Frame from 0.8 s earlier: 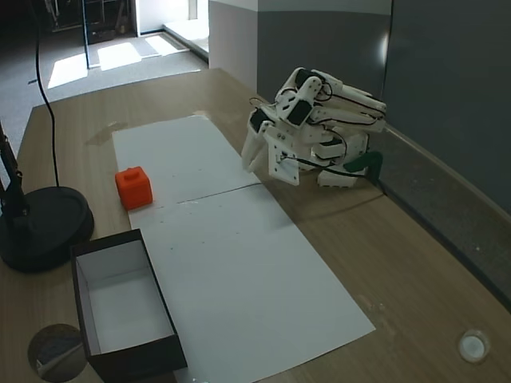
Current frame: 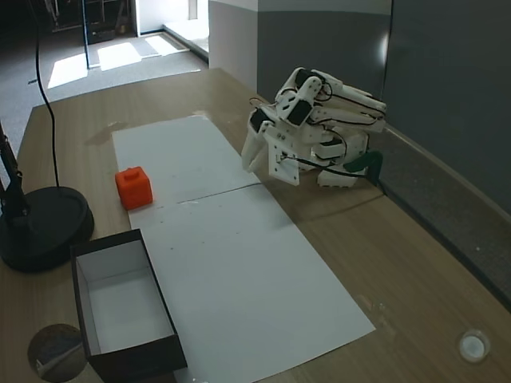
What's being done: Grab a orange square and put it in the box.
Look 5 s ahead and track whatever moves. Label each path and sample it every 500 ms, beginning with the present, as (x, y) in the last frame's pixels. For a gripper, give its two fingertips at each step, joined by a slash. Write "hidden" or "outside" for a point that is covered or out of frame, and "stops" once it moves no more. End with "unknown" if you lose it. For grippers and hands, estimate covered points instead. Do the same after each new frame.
orange cube block: (134, 188) (134, 188) (134, 188) (134, 188) (134, 188) (130, 180) (118, 158) (106, 172) (110, 216) (117, 247) (118, 267)
white robot gripper: (244, 168)/(250, 172) (211, 112)/(220, 134) (173, 82)/(194, 115) (129, 110)/(166, 135) (104, 156)/(145, 167) (101, 169)/(139, 177) (98, 155)/(133, 158) (92, 171)/(126, 170) (97, 218)/(132, 210) outside outside

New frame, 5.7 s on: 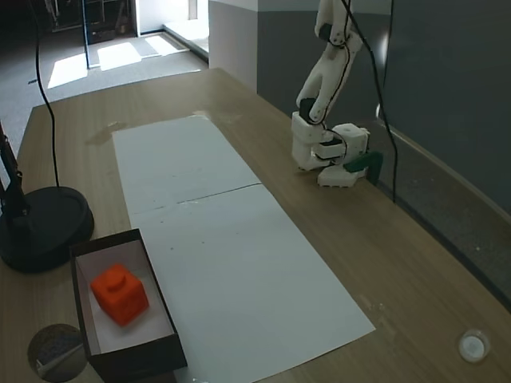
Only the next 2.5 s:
white robot gripper: outside outside (265, 20)/(263, 26) (208, 104)/(210, 109) (236, 164)/(240, 168) (242, 164)/(247, 168)

